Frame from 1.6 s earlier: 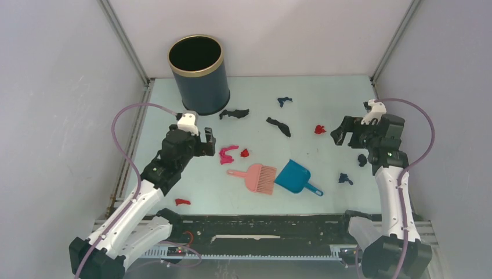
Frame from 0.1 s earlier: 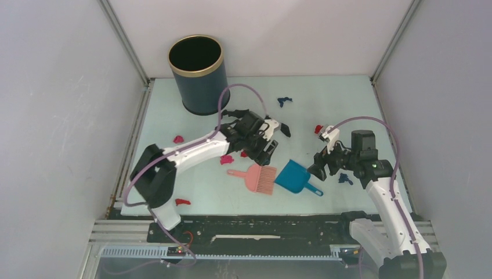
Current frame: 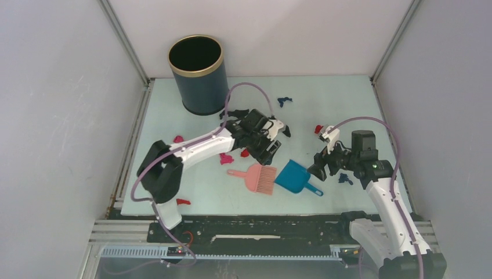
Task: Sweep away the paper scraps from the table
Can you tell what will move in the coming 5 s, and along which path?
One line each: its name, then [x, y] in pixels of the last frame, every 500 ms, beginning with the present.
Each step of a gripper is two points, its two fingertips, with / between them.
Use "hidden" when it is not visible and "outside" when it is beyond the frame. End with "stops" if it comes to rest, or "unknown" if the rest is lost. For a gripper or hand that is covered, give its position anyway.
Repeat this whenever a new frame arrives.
pink hand brush: [256, 178] [256, 178] [256, 178] [256, 178] [256, 178] [256, 177] [254, 170] [253, 166] [256, 166] stops
robot's left gripper: [260, 153]/[270, 163] [265, 160]/[272, 171] [263, 152]/[273, 160] [234, 166]/[249, 169] [216, 175]/[233, 172] [215, 174]/[231, 169] [219, 171]/[233, 164] [224, 170]/[233, 164] [232, 160]/[239, 158] [240, 162]/[248, 160] [258, 161]/[258, 161]
robot's right gripper: [307, 170]/[318, 157] [307, 170]/[318, 157] [306, 172]/[316, 159] [300, 176]/[308, 163] [267, 171]/[270, 162] [265, 174]/[266, 170] [265, 169]/[265, 169] [262, 162]/[262, 162] [264, 159]/[264, 159] [267, 158]/[267, 158] [270, 160]/[270, 159]

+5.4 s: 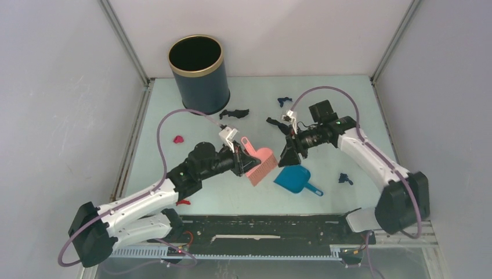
pink hand brush: [260, 163] [263, 167] [267, 172] [270, 176] [271, 170] [266, 175] [259, 189] [262, 187] [264, 187] [279, 155] [322, 129]
robot's left gripper: [260, 161]/[260, 161] [263, 184]/[263, 185] [266, 186]/[266, 186] [263, 173]/[267, 182] [272, 173]/[272, 174] [262, 179]/[263, 180] [254, 196]/[254, 197] [259, 192]/[259, 193] [260, 191]/[260, 192] [252, 173]/[260, 179] [263, 182]/[275, 181]
robot's right gripper: [278, 165]/[280, 157] [269, 180]/[268, 170] [260, 169]/[260, 168] [272, 154]/[272, 154] [275, 146]/[275, 146] [287, 157]/[287, 143] [286, 177]/[283, 164] [280, 176]/[278, 170] [279, 174]/[279, 174] [294, 152]/[294, 152] [335, 134]/[336, 134]

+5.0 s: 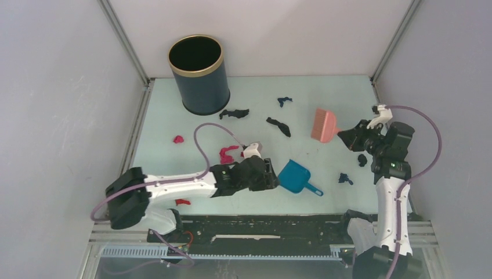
blue dustpan: [296, 177] [296, 177] [296, 177] [297, 177] [294, 179] [281, 190] [278, 191] [278, 191] [279, 192] [276, 178] [278, 172]
robot's left gripper: [266, 184]/[279, 182] [282, 192]/[290, 190] [281, 193]/[291, 191] [288, 193]/[296, 189] [277, 188]/[282, 186] [261, 181]/[262, 181] [273, 157]/[280, 158] [254, 182]/[263, 183] [263, 188]/[265, 188] [267, 169]/[267, 169] [257, 153]/[268, 161]

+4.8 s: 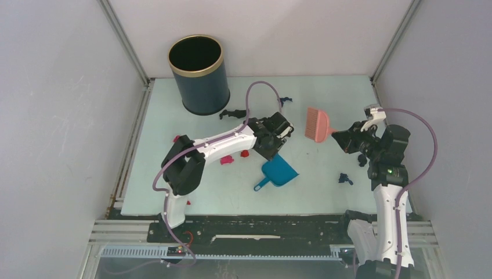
robot's left gripper: [262, 153]/[270, 158] [252, 169]/[266, 180] [253, 175]/[264, 186] [257, 178]/[265, 187] [260, 180]/[266, 186] [262, 181]/[266, 186] [263, 183]/[266, 185] [267, 183]/[269, 186] [266, 185]/[273, 192] stops

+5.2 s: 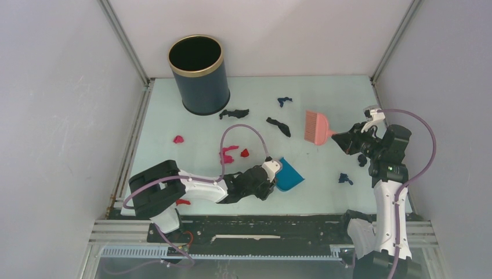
pink hand brush: [319, 129] [318, 129] [318, 129] [321, 128] [378, 123] hidden [315, 152] [316, 152] [318, 166] [336, 161] [363, 146]
blue dustpan: [283, 176] [283, 176] [283, 176] [279, 177] [292, 170] [281, 183] [281, 188] [283, 190] [288, 193] [291, 191] [292, 186]
dark blue paper scrap: [345, 179] [345, 179] [345, 179] [345, 179] [345, 179] [345, 179] [334, 179] [319, 177] [310, 180] hidden hidden
robot's left gripper: [267, 184]/[273, 190] [267, 185]/[272, 189] [265, 186]/[270, 191] [261, 190]/[263, 192] [270, 182]/[272, 185] [261, 190]/[264, 192] [259, 197]/[261, 199] [262, 196]/[264, 199] [266, 201]/[268, 203] [275, 194]/[277, 196] [273, 193]/[275, 195]
robot's right gripper: [334, 135]/[334, 135] [333, 135]/[333, 135] [333, 135]/[333, 135] [335, 135]/[336, 135] [385, 131]/[386, 131] [387, 171]/[388, 171] [335, 156]/[335, 155] [340, 143]/[340, 143] [339, 165]/[340, 164] [324, 173]/[324, 173] [369, 142]/[369, 141]

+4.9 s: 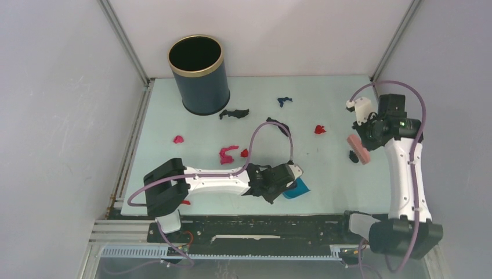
pink hand brush: [361, 146] [363, 148] [320, 162] [314, 156] [308, 150] [303, 144] [297, 148] [310, 136] [313, 140] [309, 138] [294, 149]
blue dustpan: [291, 187] [297, 185] [296, 187] [286, 181] [284, 177] [282, 173] [281, 172] [283, 169] [282, 167] [284, 169] [283, 174]
small black paper scrap: [354, 156] [346, 161] [309, 180] [292, 186] [290, 180] [287, 174] [285, 173] [288, 168] [288, 167] [290, 168] [288, 173]
red paper scrap: [320, 129] [320, 129] [320, 129] [320, 129] hidden hidden hidden [291, 153] [295, 154] [295, 154] [290, 161]
robot's left gripper: [272, 193]/[274, 196] [277, 192]/[279, 194] [277, 195]/[279, 197] [264, 194]/[266, 196] [255, 188]/[258, 190] [262, 181]/[264, 183] [261, 182]/[263, 184] [264, 175]/[269, 180] [257, 181]/[265, 187] [265, 185]/[265, 185] [264, 192]/[264, 192]
robot's right gripper: [364, 144]/[365, 144] [368, 141]/[368, 141] [319, 162]/[320, 162] [330, 133]/[331, 133] [336, 105]/[337, 105] [309, 134]/[309, 134] [304, 140]/[305, 139] [318, 128]/[319, 127] [321, 133]/[321, 133] [313, 131]/[313, 131] [297, 141]/[297, 141]

